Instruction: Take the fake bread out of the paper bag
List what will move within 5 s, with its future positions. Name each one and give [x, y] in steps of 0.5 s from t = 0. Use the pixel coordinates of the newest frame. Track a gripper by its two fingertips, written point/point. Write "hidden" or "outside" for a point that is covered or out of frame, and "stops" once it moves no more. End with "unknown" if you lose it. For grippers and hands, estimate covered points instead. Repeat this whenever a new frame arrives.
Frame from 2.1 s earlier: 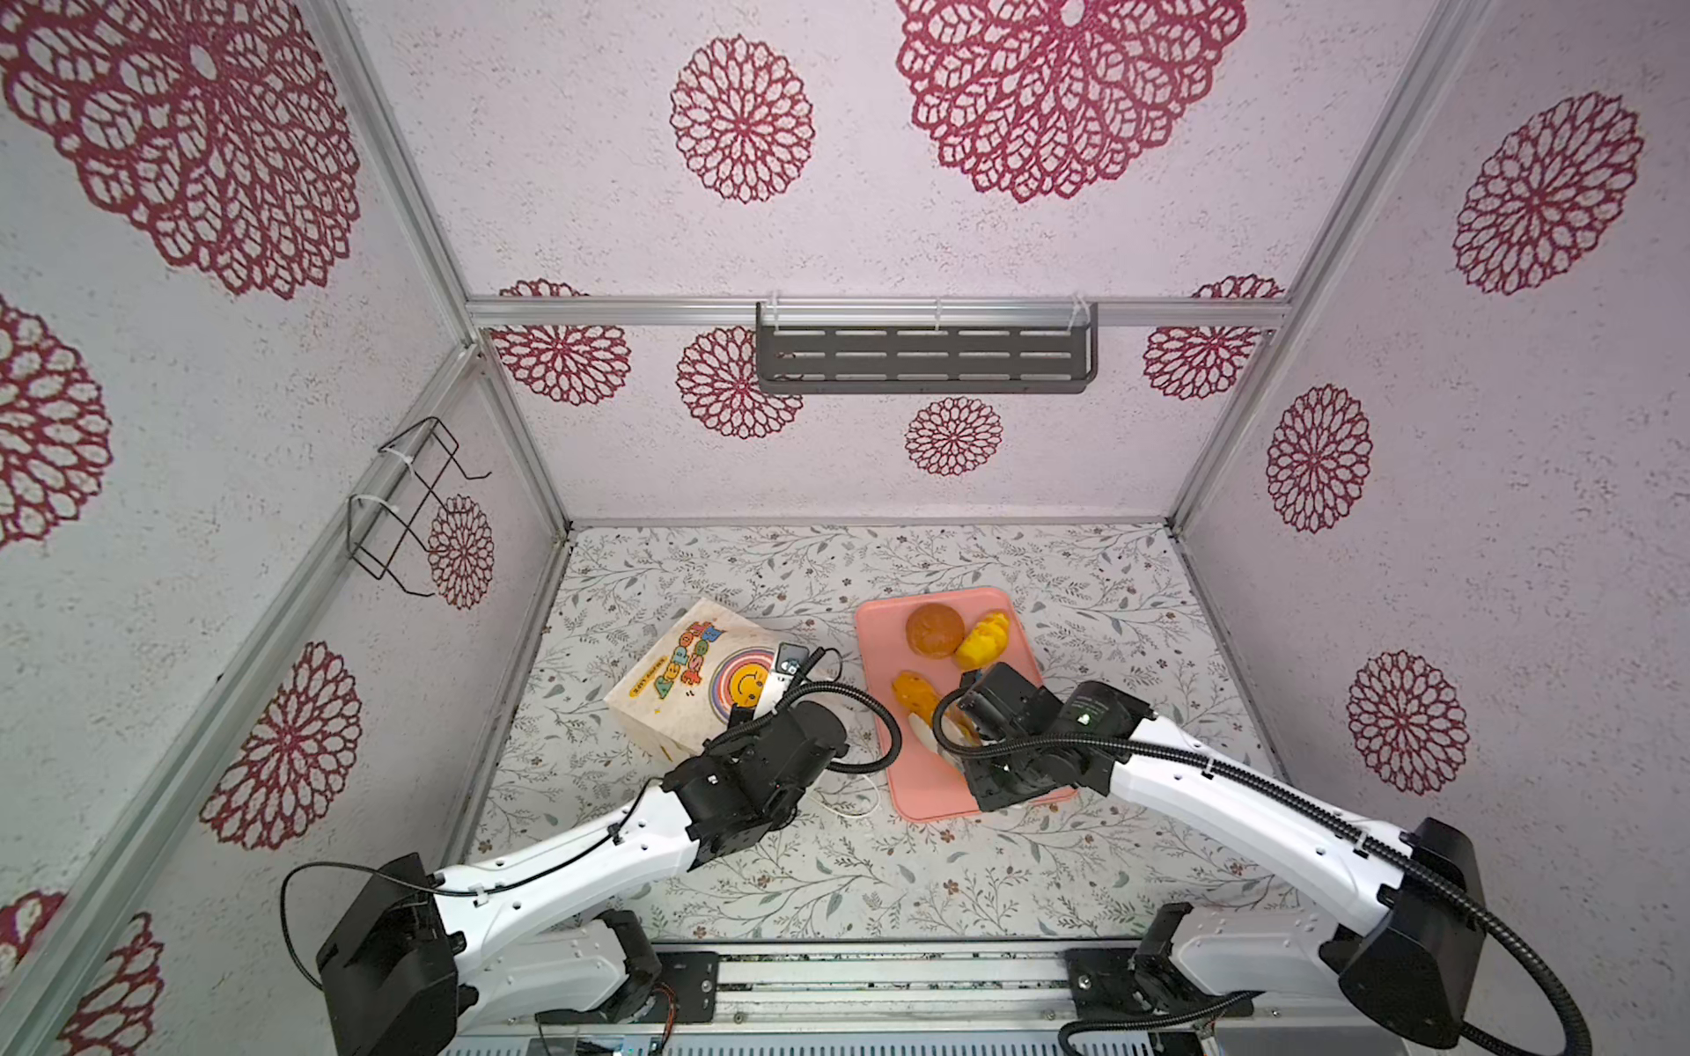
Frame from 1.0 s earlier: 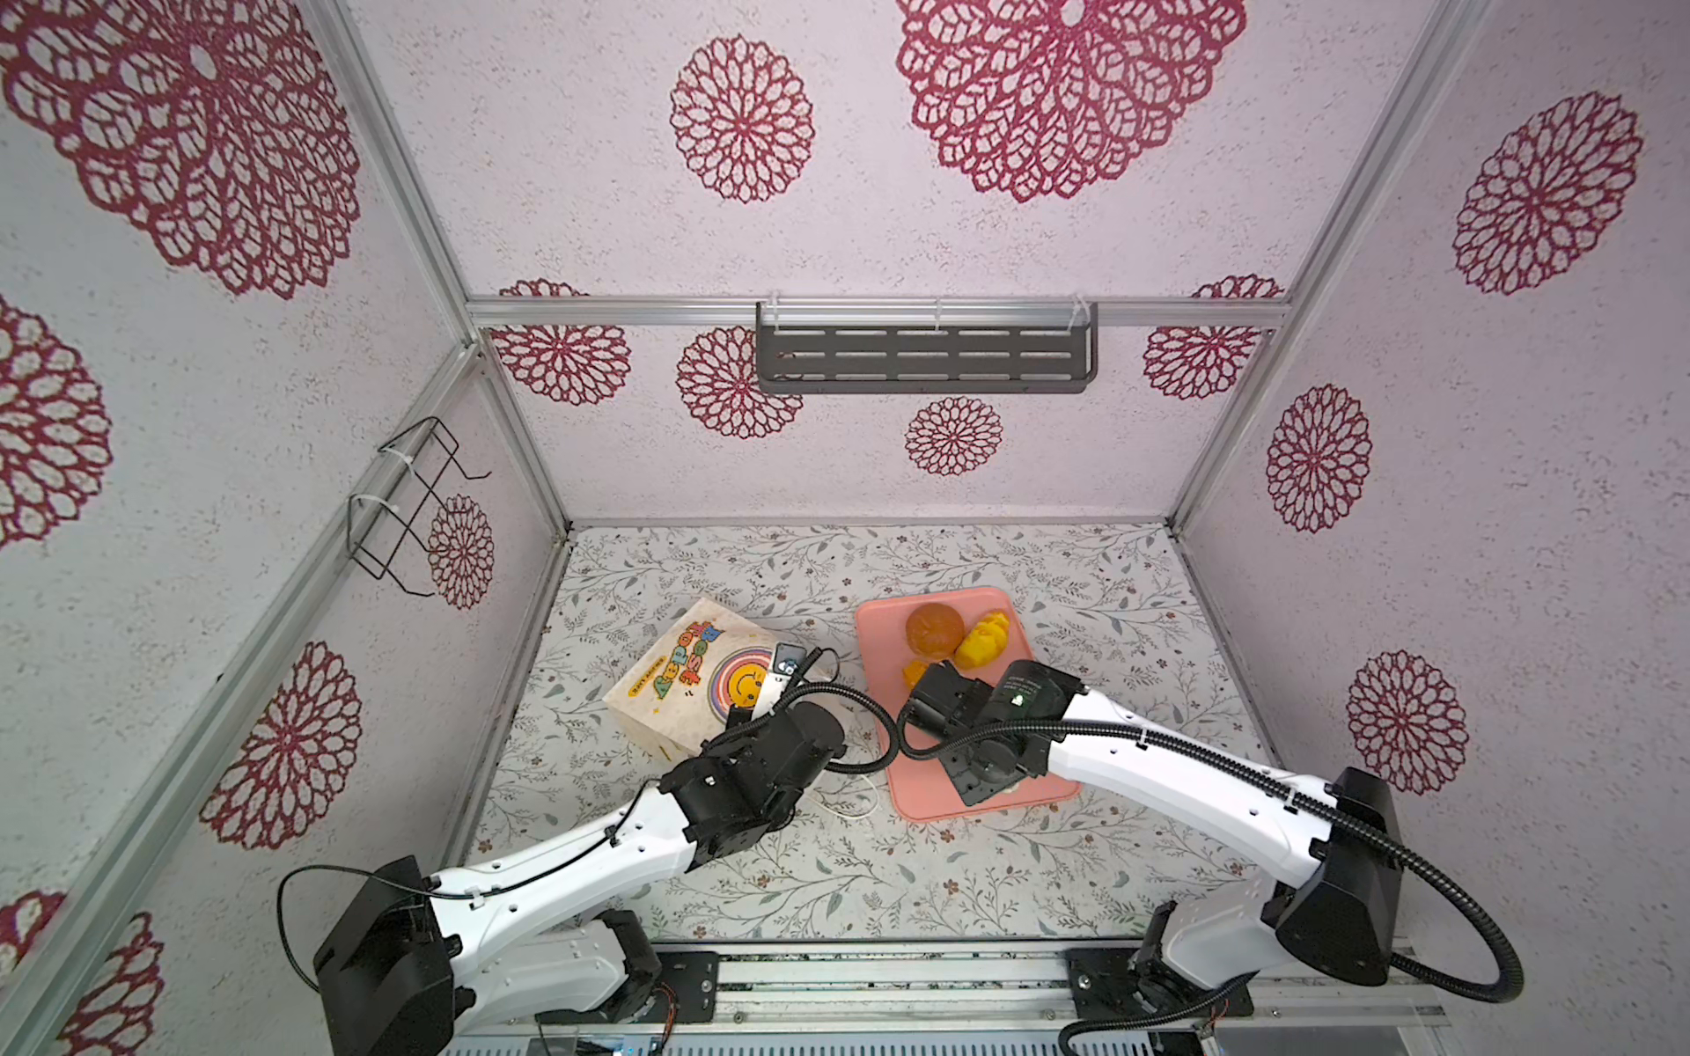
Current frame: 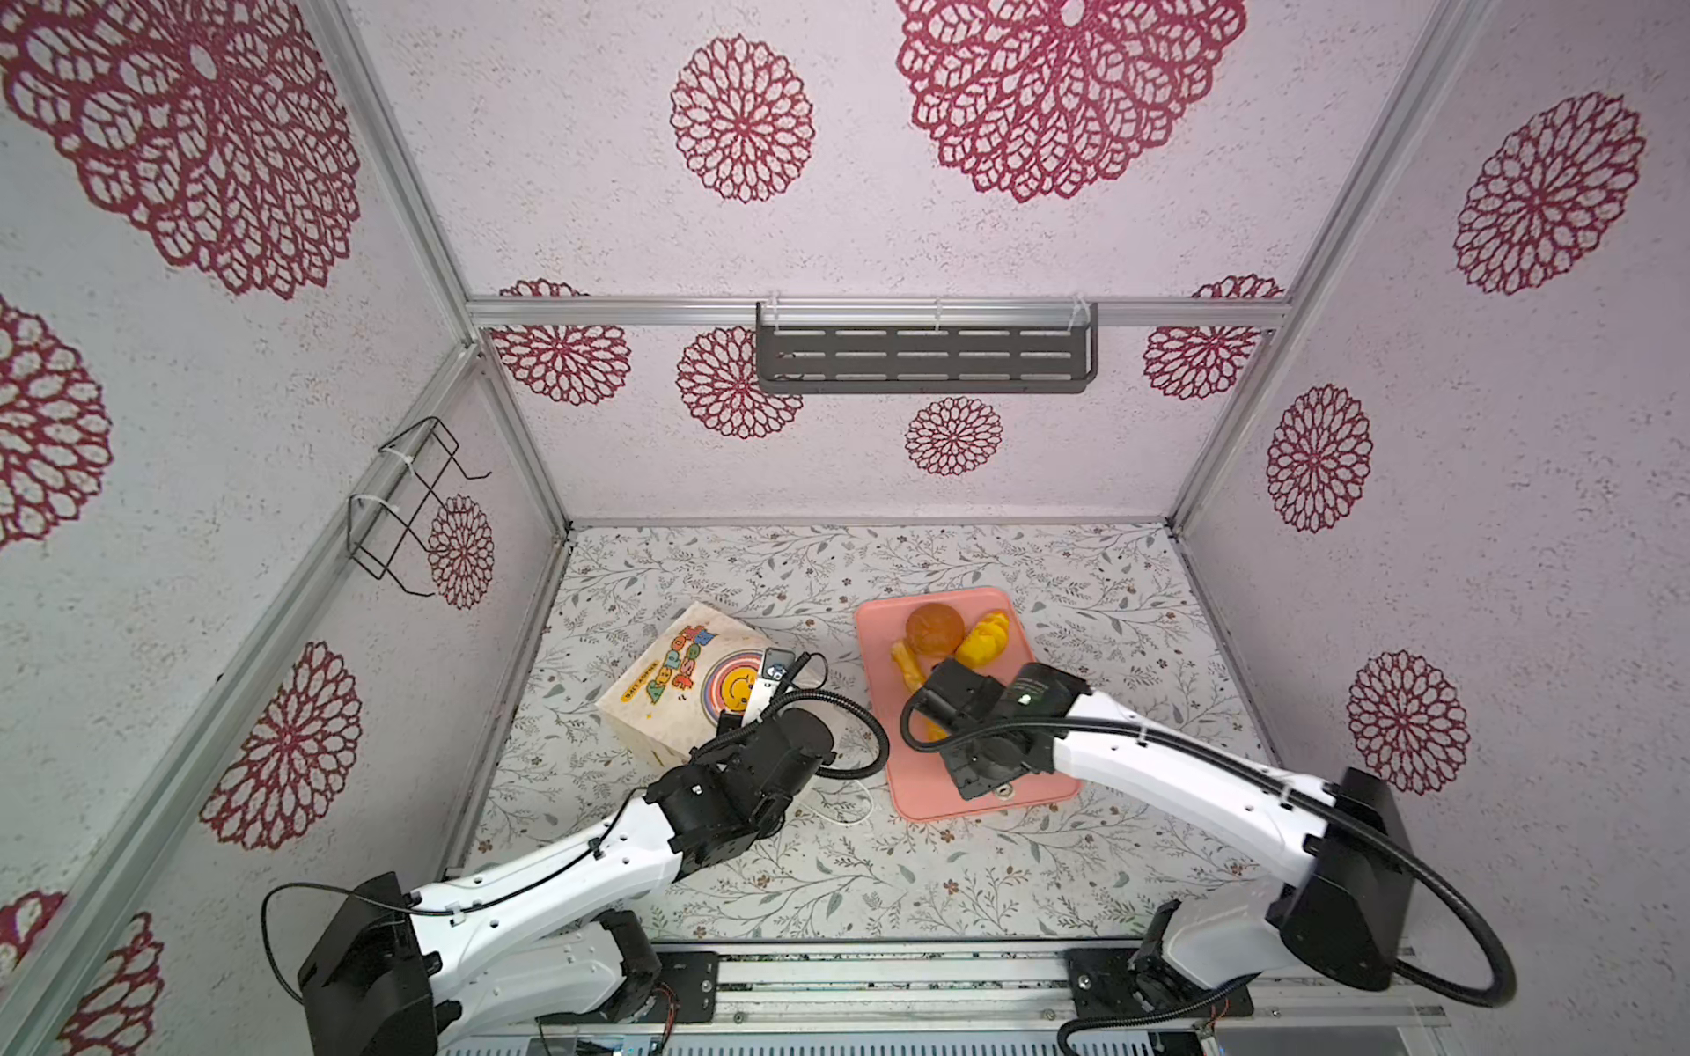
robot's right gripper: [972, 769]/[991, 760] [957, 751]/[972, 750] [958, 751]/[972, 750] [981, 748]/[999, 748] [979, 761]/[995, 760] [893, 848]/[907, 843] [850, 838]/[868, 831] [826, 824]/[848, 818] [809, 829]/[823, 826] [847, 833]/[861, 830] [892, 877]/[906, 872]

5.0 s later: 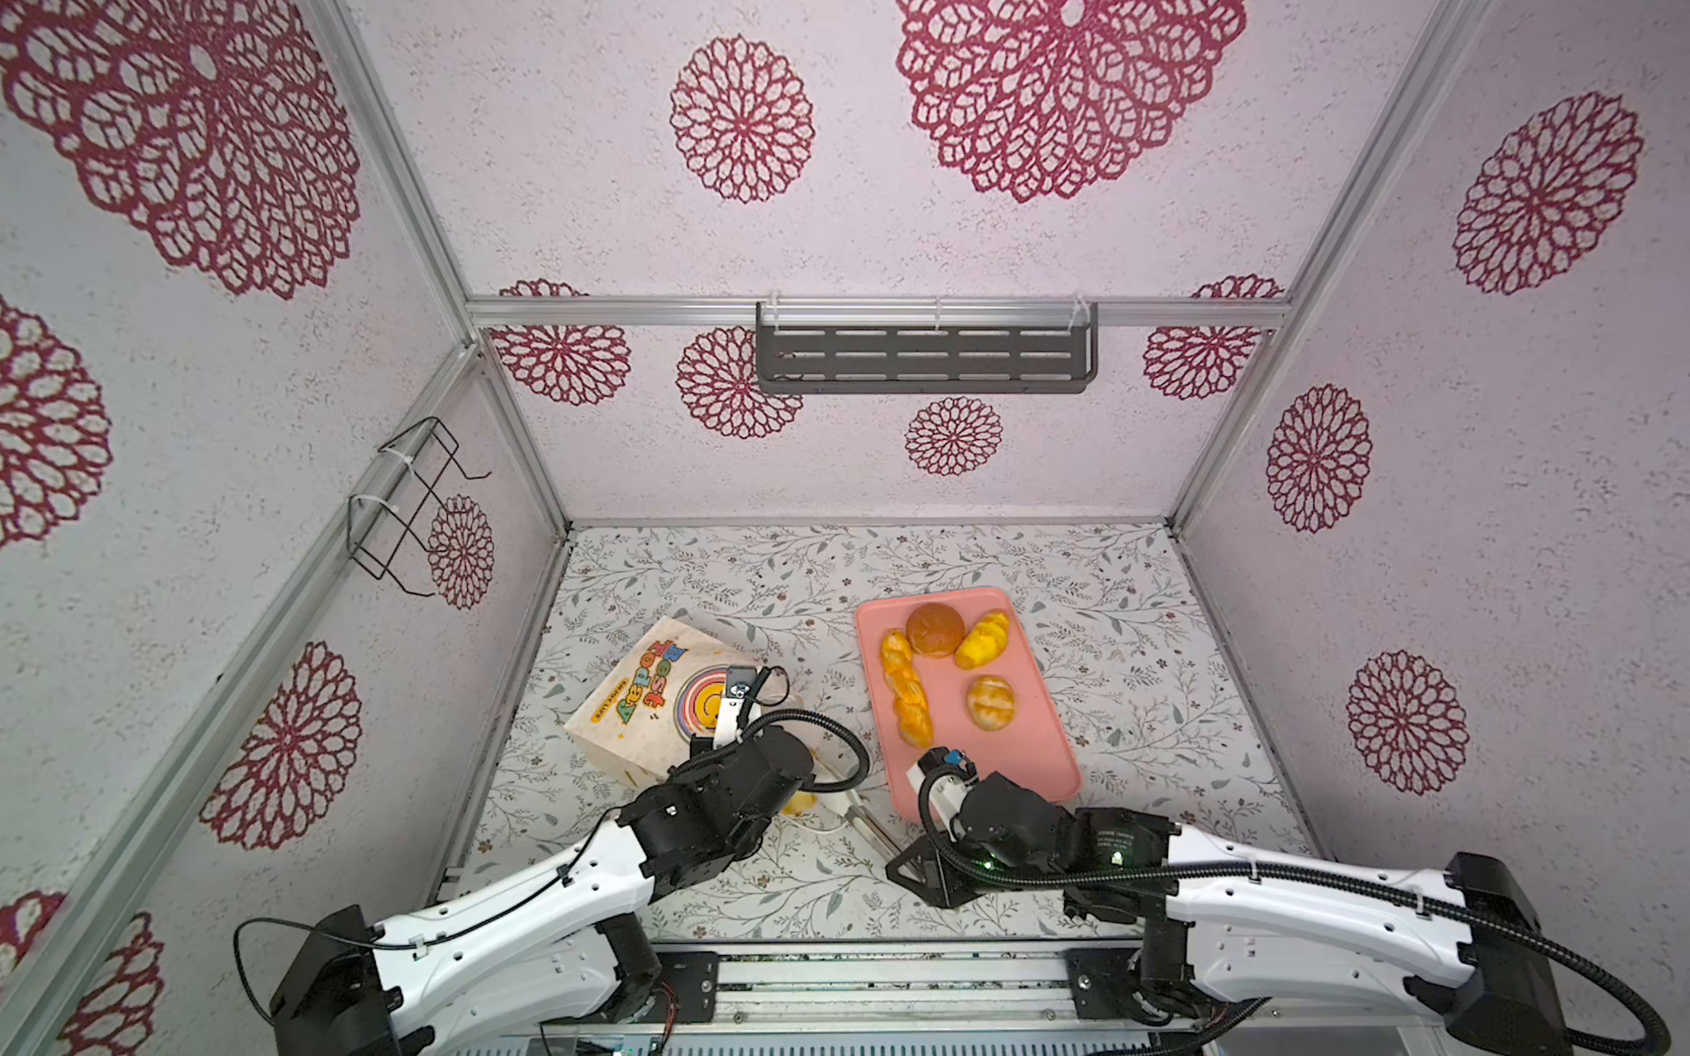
printed paper bag: [679, 708] [673, 708] [670, 709] [668, 710] [669, 710] [672, 710] [680, 712] [695, 716] [714, 718] stops
fluted ring bread: [795, 792] [927, 668] [936, 677] stops
robot's left gripper: [741, 711]/[741, 711] [735, 704]/[735, 704] [734, 710]/[734, 710] [738, 715]/[738, 715] [740, 715]/[740, 715] [744, 718]/[744, 718] [746, 718]/[746, 718] [753, 724]/[753, 724] [765, 728]/[765, 728] stops
robot's right gripper: [889, 873]/[903, 868] [984, 791]/[999, 793] [979, 762]/[994, 765] [1009, 775]/[1024, 781] [998, 777]/[1012, 781] [993, 767]/[1013, 773] [1007, 772]/[1027, 778] [943, 855]/[959, 852] [856, 857]/[872, 853] [830, 825]/[847, 826] [824, 819]/[843, 821]

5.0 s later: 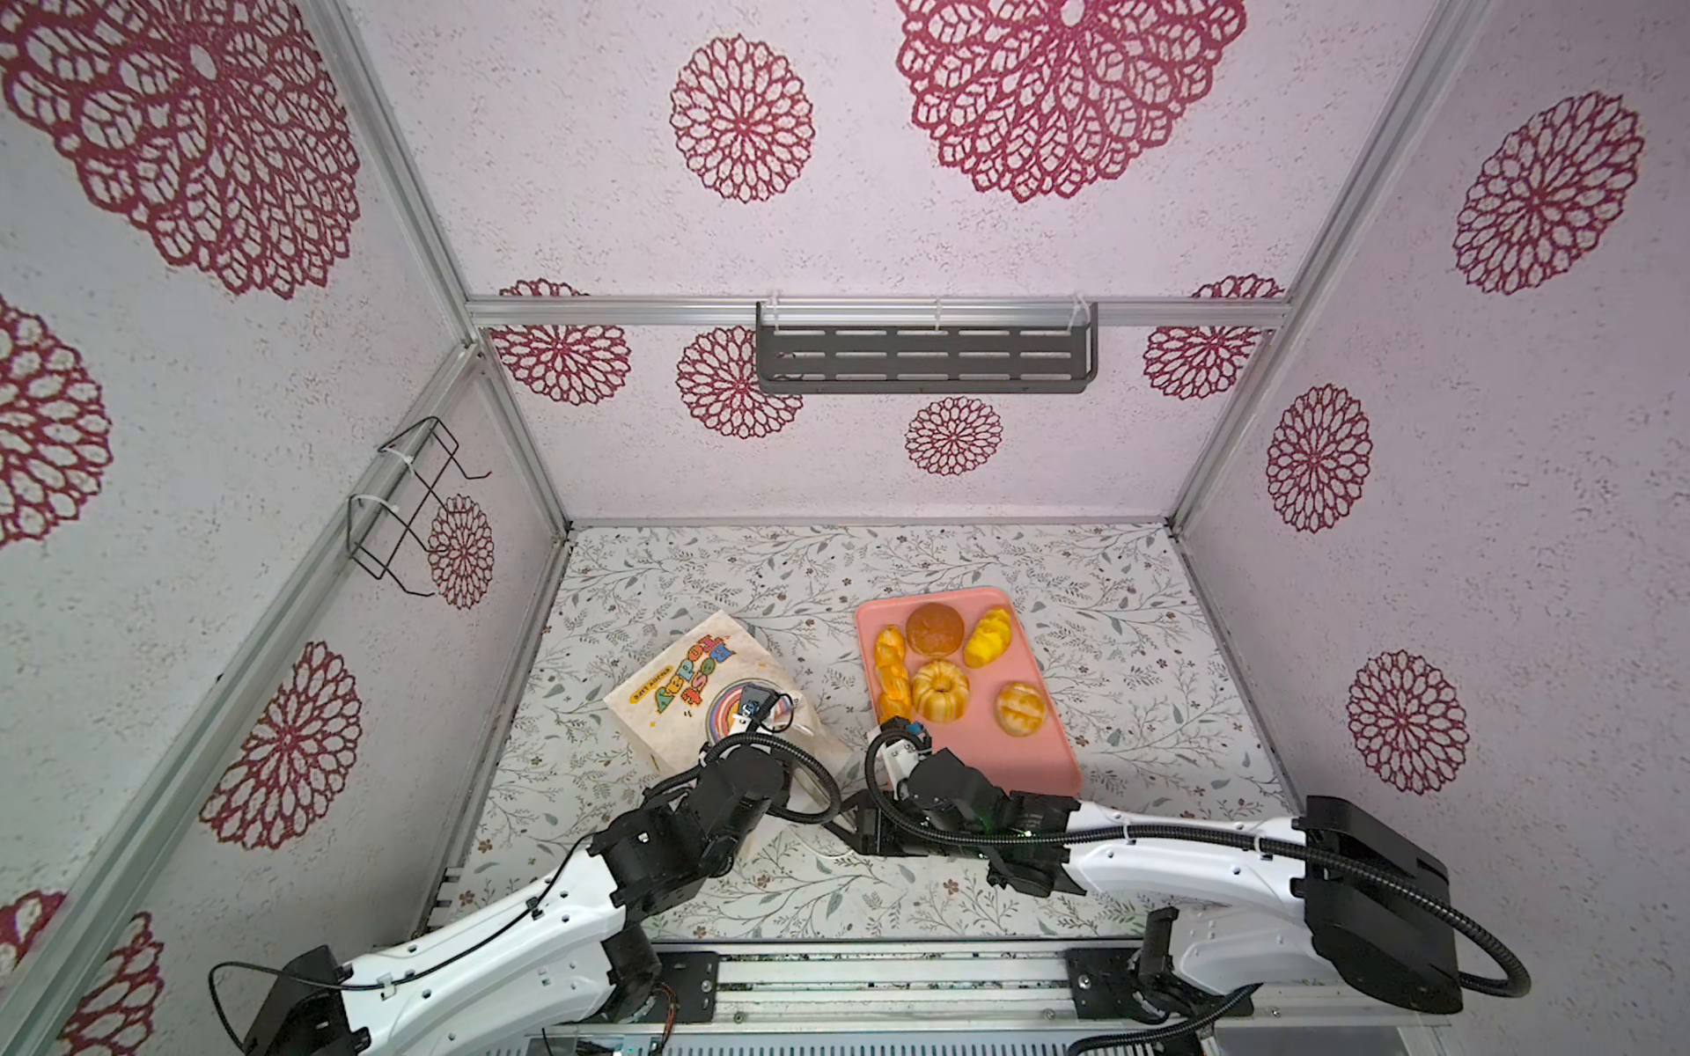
printed paper bag: [718, 715] [721, 713] [724, 713] [726, 713] [728, 713] [729, 713] [729, 713] [725, 711] [697, 710] [662, 710] [629, 710]
large oblong loaf: hidden hidden hidden hidden hidden hidden hidden hidden [763, 763] [792, 762] [835, 760]
robot's left gripper: [769, 732]/[769, 732] [772, 727]/[772, 727] [781, 731]/[781, 731] [783, 728]/[783, 728] [784, 726]/[784, 726] [781, 726]/[781, 726] [781, 730]/[781, 730] [780, 730]/[780, 730] [761, 724]/[761, 724] [735, 710]/[735, 710] [690, 696]/[690, 696]
robot's right gripper: [823, 819]/[842, 820] [846, 830]/[868, 819] [858, 807]/[880, 795] [844, 794]/[865, 785] [842, 819]/[861, 815] [847, 818]/[868, 804] [851, 813]/[872, 796] [846, 808]/[863, 794] [864, 841]/[880, 827] [931, 872]/[947, 860] [969, 868]/[986, 855]

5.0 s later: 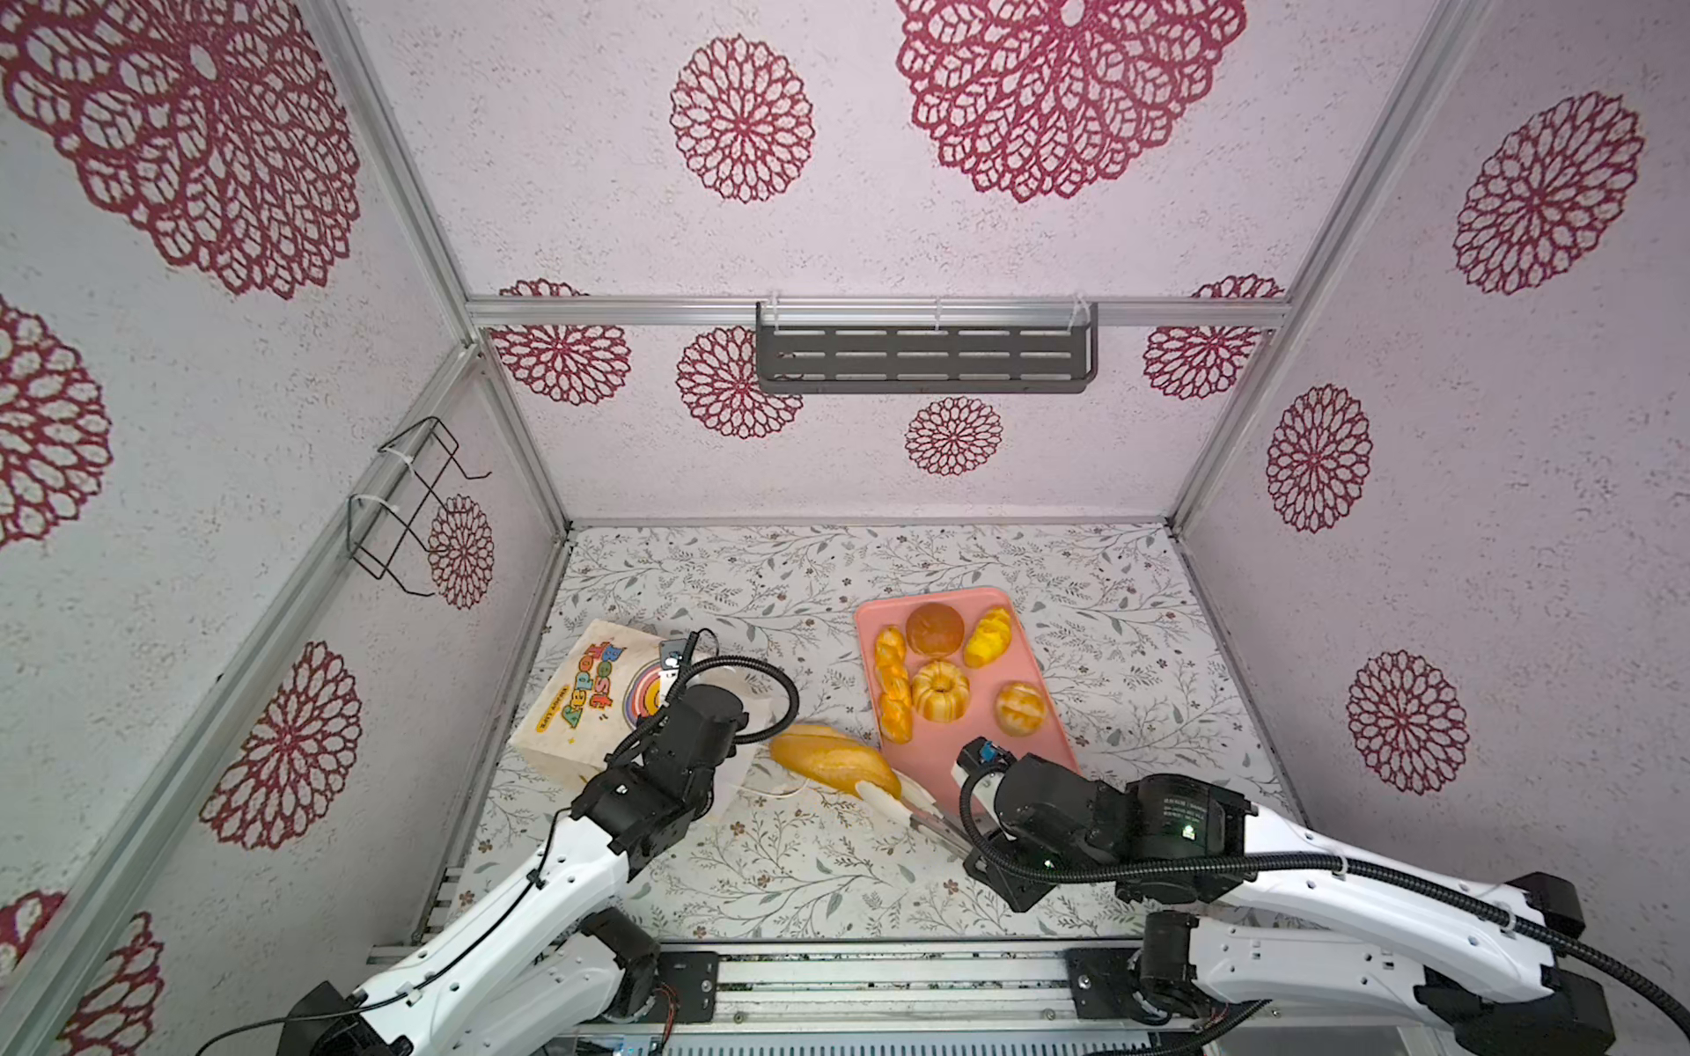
large oblong loaf: [835, 760] [923, 708] [987, 707] [975, 704] [980, 718] [953, 721] [935, 726] [935, 726] [935, 726] [956, 729] [985, 731]
robot's right gripper: [969, 868]/[986, 855] [1039, 834]/[1060, 823] [1091, 849]/[1115, 843] [1055, 828]/[1078, 825] [1079, 859]/[1103, 854] [1037, 868]/[1060, 862] [1021, 855]/[1052, 851] [1014, 825]/[1033, 822] [957, 808]/[974, 805] [1014, 863]/[1032, 863] [1067, 847]/[1086, 850]

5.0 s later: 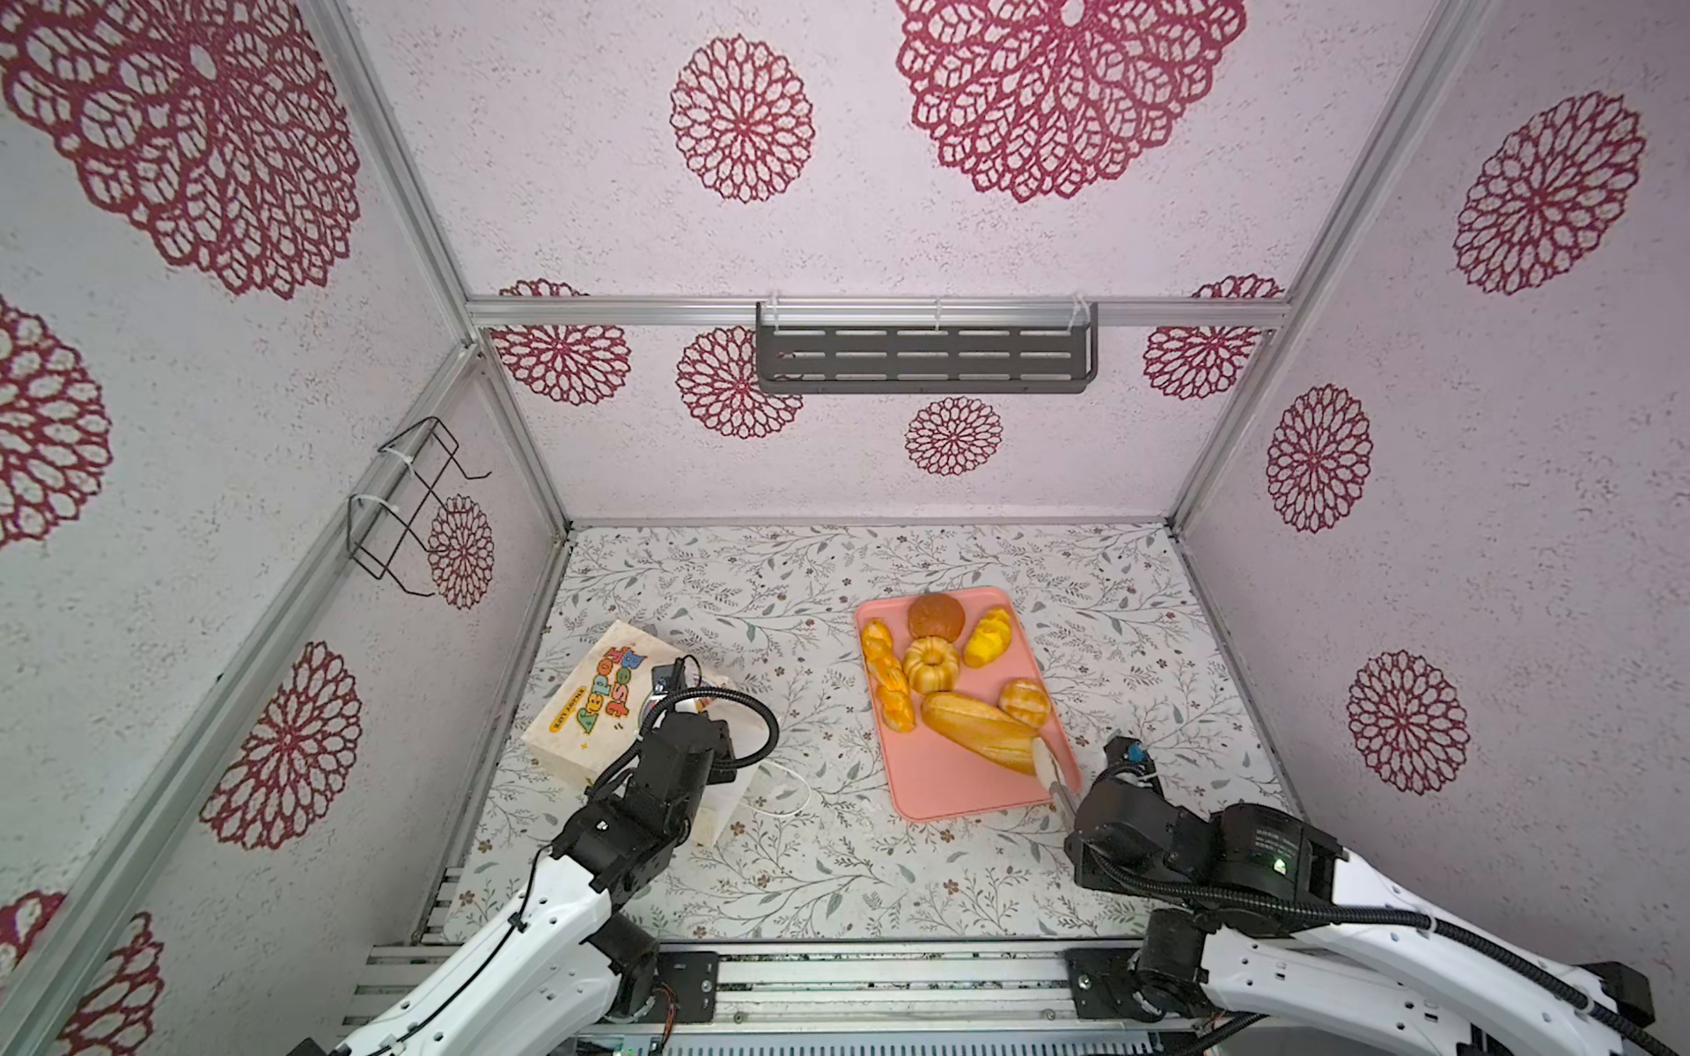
printed paper bag: [636, 723] [653, 721] [663, 719] [674, 714] [680, 711] stops
large oblong loaf: [985, 731] [990, 731] [990, 731] [990, 740] [985, 747] [980, 752] [982, 760] [996, 771] stops
robot's left gripper: [705, 718]/[705, 718] [723, 721]/[723, 721] [729, 720]/[729, 720] [732, 715]/[732, 715] [739, 715]/[739, 715] stops
robot's right gripper: [1067, 847]/[1086, 850] [1000, 737]/[1018, 738] [980, 715]/[997, 714] [980, 742]/[997, 740] [979, 787]/[996, 784] [989, 751]/[1006, 747] [981, 781]/[998, 776] [994, 788]/[1010, 782] [1005, 781]/[1023, 776] [995, 768]/[1012, 764] [990, 734]/[1007, 731]

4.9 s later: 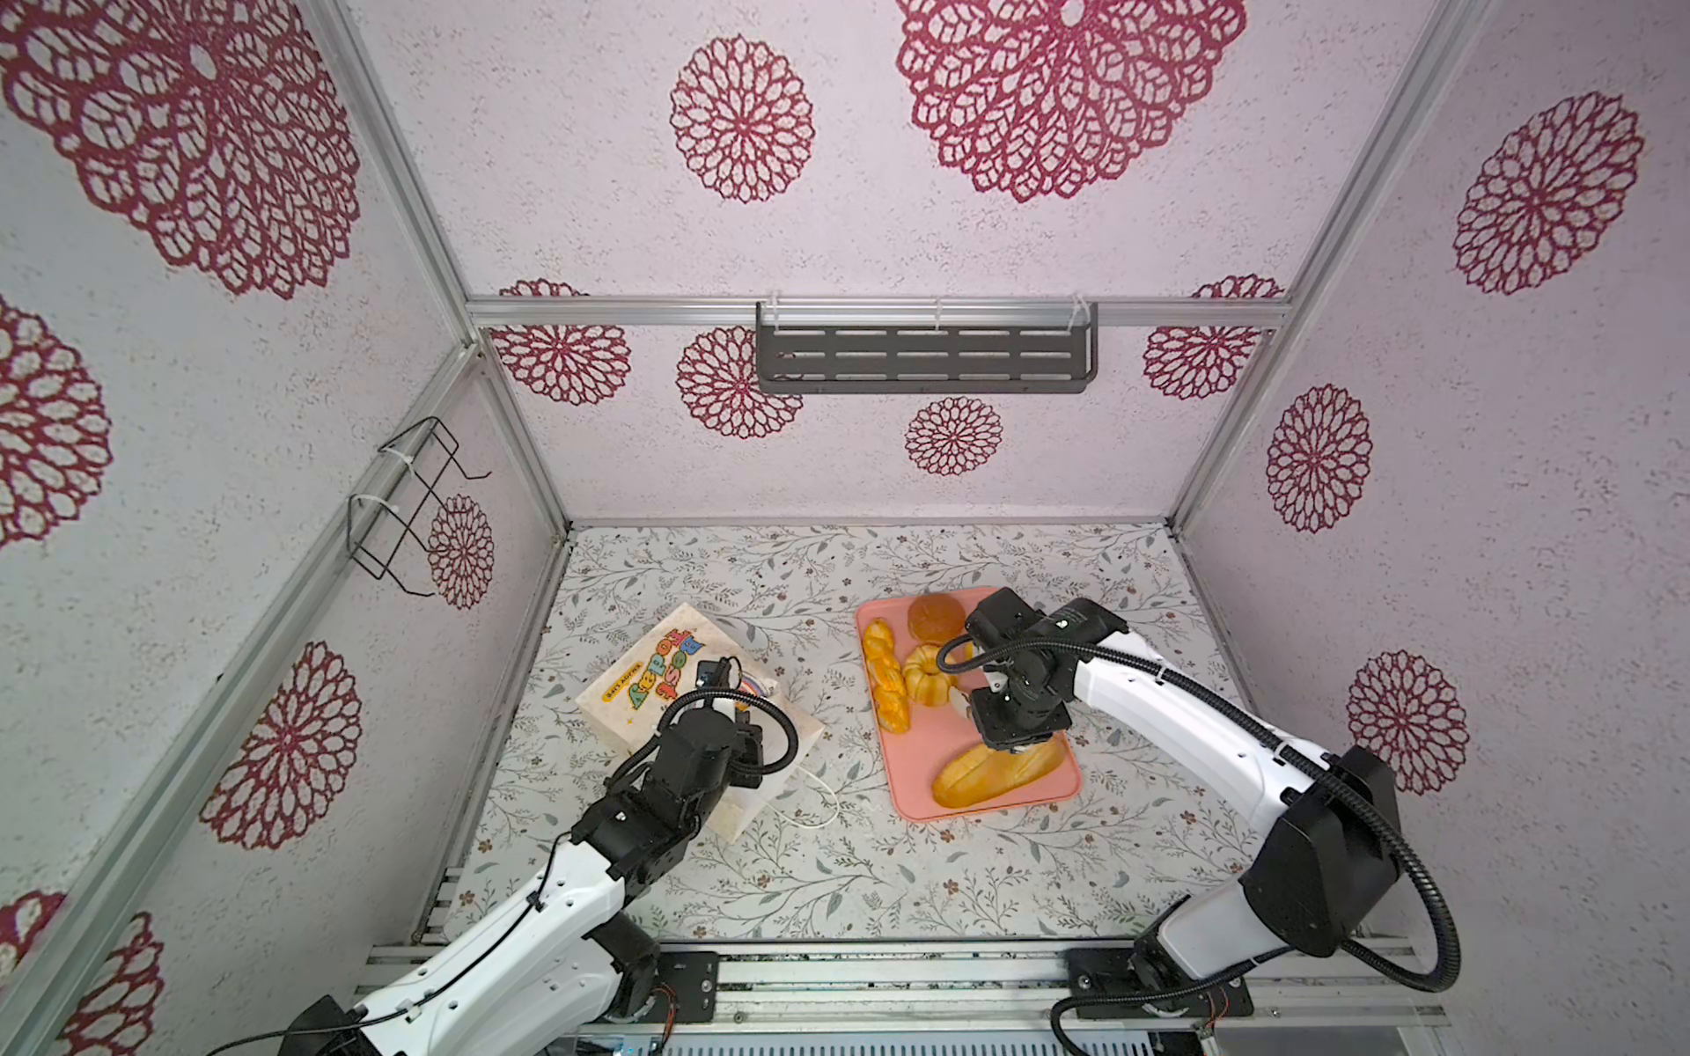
printed paper bag: [689, 710] [699, 708] [718, 700] [704, 685] [704, 675] stops
robot's left gripper: [747, 718]/[747, 718] [755, 723]/[755, 723] [792, 711]/[792, 711] [777, 690]/[777, 690] [748, 682]/[748, 682] [762, 684]/[762, 684] stops
robot's right gripper: [990, 742]/[1007, 739] [992, 718]/[1008, 716] [1010, 759]/[1025, 759] [980, 823]/[993, 822] [902, 827]/[913, 827] [847, 797]/[858, 800] [803, 767]/[820, 771] [788, 742]/[807, 747] [782, 735]/[797, 737] [806, 753]/[820, 755] [843, 803]/[858, 803]

